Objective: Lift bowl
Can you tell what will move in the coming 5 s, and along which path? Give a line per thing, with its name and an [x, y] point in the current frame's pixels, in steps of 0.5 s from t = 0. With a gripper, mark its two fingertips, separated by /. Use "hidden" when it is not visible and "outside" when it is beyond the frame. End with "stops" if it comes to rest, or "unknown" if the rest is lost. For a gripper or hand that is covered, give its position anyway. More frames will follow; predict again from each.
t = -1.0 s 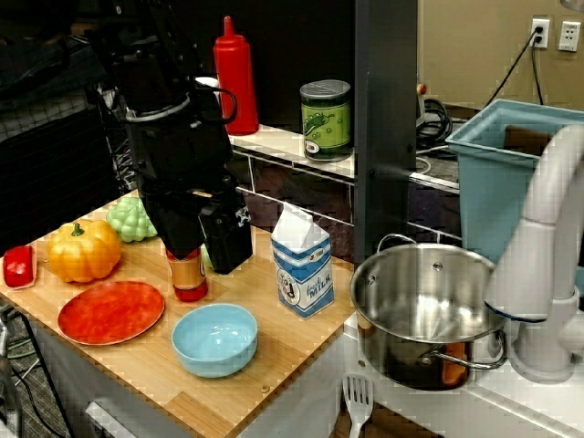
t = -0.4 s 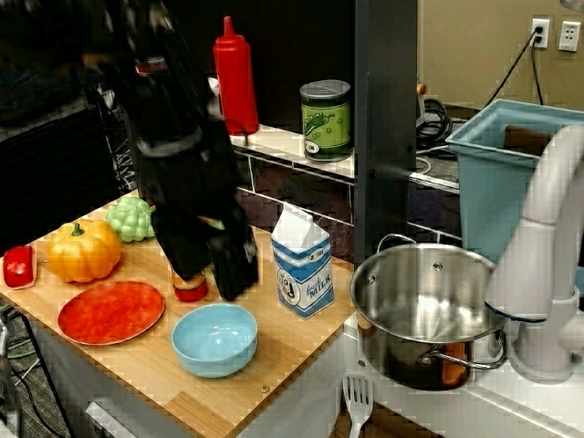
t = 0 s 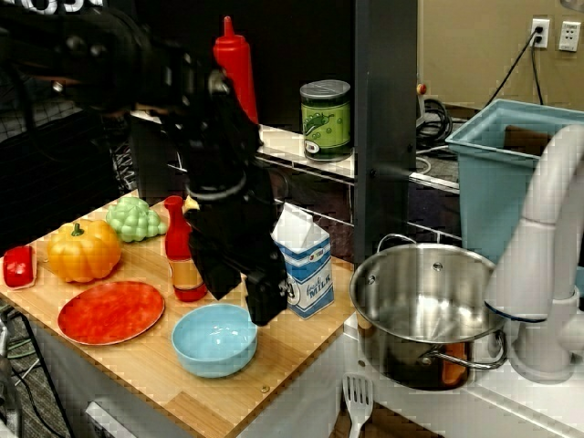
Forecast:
light blue bowl: [214, 340] [214, 340] [214, 340] [214, 340] [214, 340] [214, 339] [210, 332] [209, 323] [200, 292] [188, 255] [176, 218]
black robot gripper: [219, 297]/[260, 325] [224, 301]/[263, 329] [216, 304]/[255, 332] [213, 324]/[252, 349] [201, 331]/[241, 354] [209, 342]/[246, 360] [226, 339]/[248, 349] [228, 334]/[242, 341] [217, 297]/[230, 304] [205, 253]/[218, 260] [194, 209]/[206, 216]

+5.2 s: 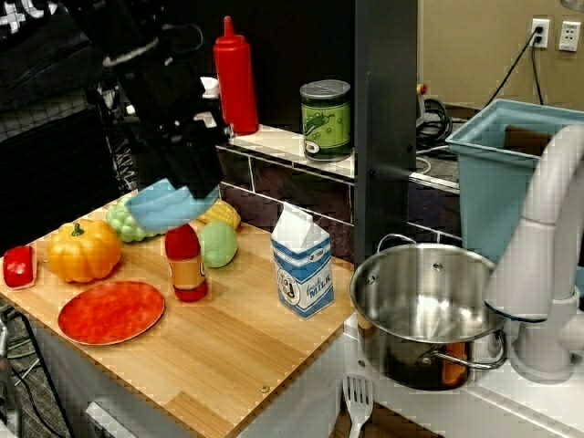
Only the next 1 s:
light blue bowl: [172, 203] [169, 195] [165, 179]
black robot gripper: [189, 192]/[202, 198] [185, 182]/[198, 187] [180, 164]/[193, 170]

